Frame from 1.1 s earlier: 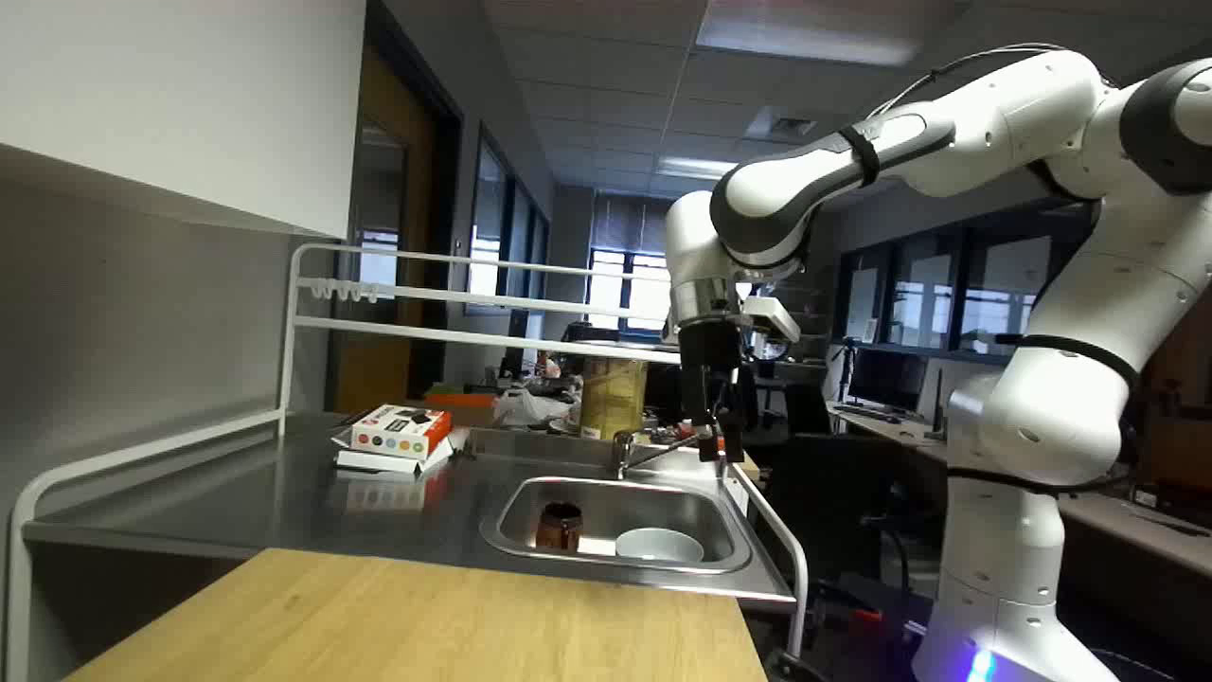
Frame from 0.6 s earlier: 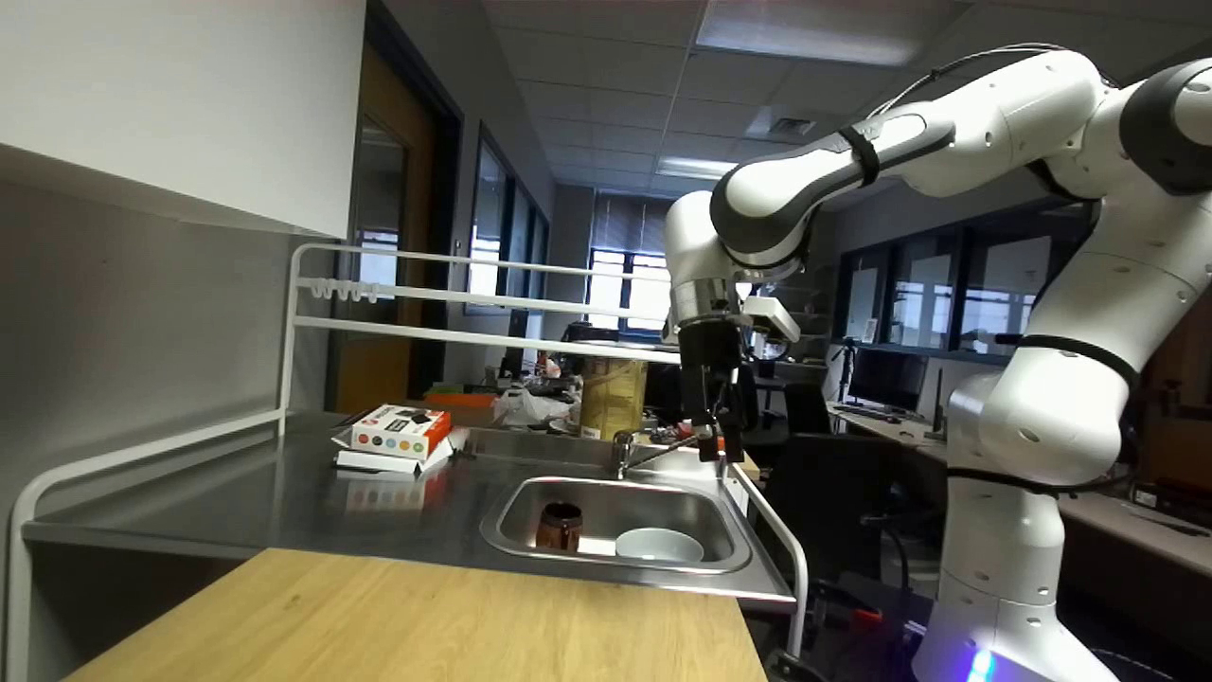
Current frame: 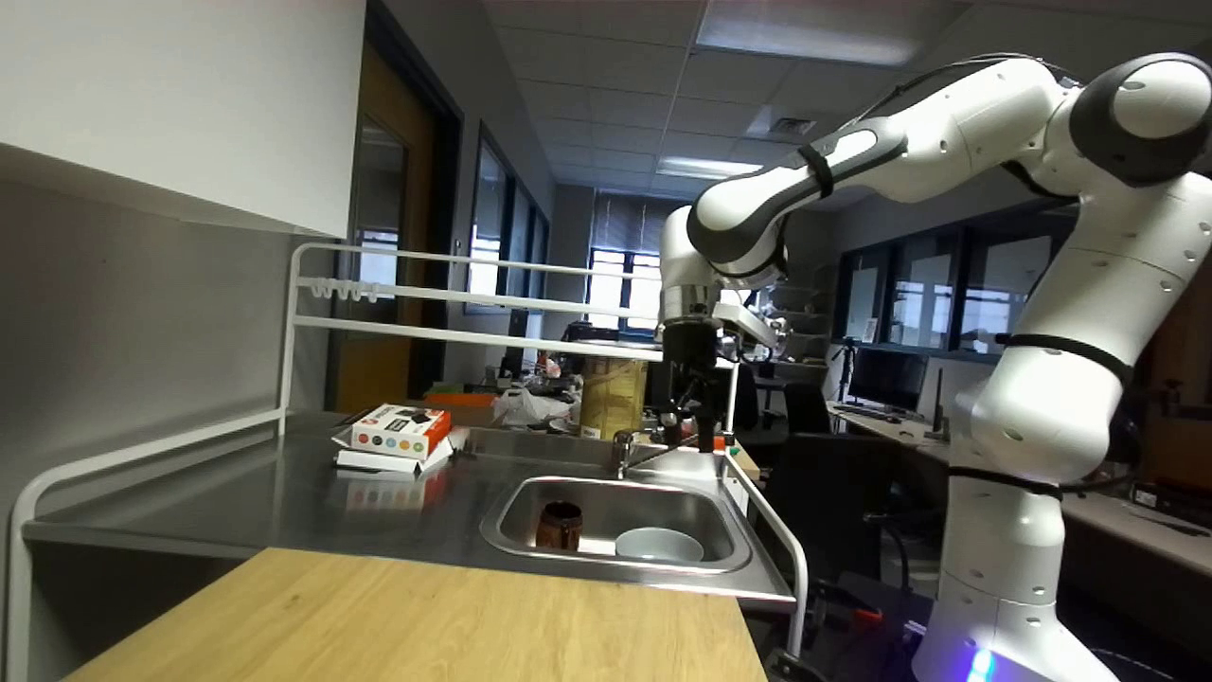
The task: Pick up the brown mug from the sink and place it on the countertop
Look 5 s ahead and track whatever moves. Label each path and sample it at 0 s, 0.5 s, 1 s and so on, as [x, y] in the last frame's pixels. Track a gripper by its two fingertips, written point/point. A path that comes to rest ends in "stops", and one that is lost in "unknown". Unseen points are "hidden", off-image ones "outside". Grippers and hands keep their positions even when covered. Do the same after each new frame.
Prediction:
brown mug: [559, 530] [559, 530] [559, 530] [559, 530] [559, 530] [559, 530] [559, 530] [557, 530] [554, 529] [552, 525] [562, 500]
gripper: [705, 451]/[675, 445] [643, 447]/[607, 438] [613, 464]/[575, 457] [588, 473]/[552, 468] [584, 496]/[547, 494] [584, 510]/[549, 511] [591, 512]/[556, 514] [588, 517]/[561, 519] [579, 520]/[573, 520] [576, 517]/[572, 517] [582, 487]/[578, 487]

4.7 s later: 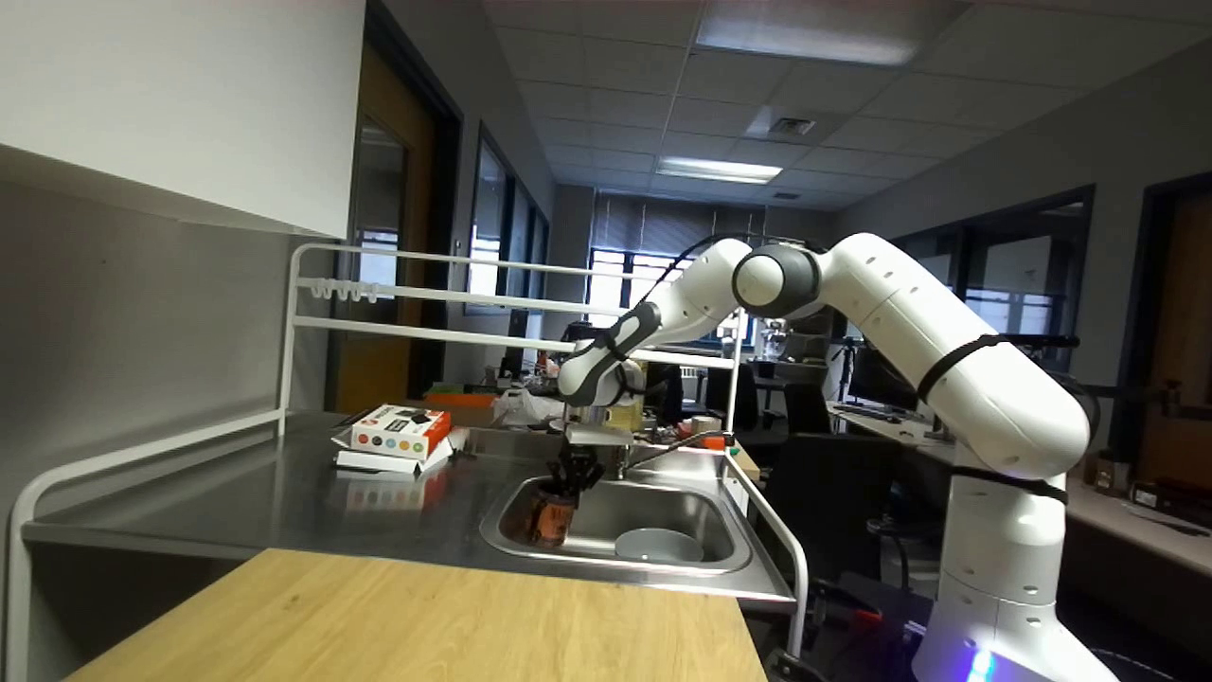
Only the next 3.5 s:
brown mug: [551, 517] [570, 487] [564, 487] [518, 506] [496, 511] [486, 520] [479, 525] [473, 529]
gripper: [574, 505]/[571, 505] [597, 475]/[593, 476] [593, 476]/[588, 476] [550, 491]/[545, 492] [529, 493]/[525, 494] [515, 494]/[509, 497] [521, 503]/[494, 520] [512, 485]/[468, 511]

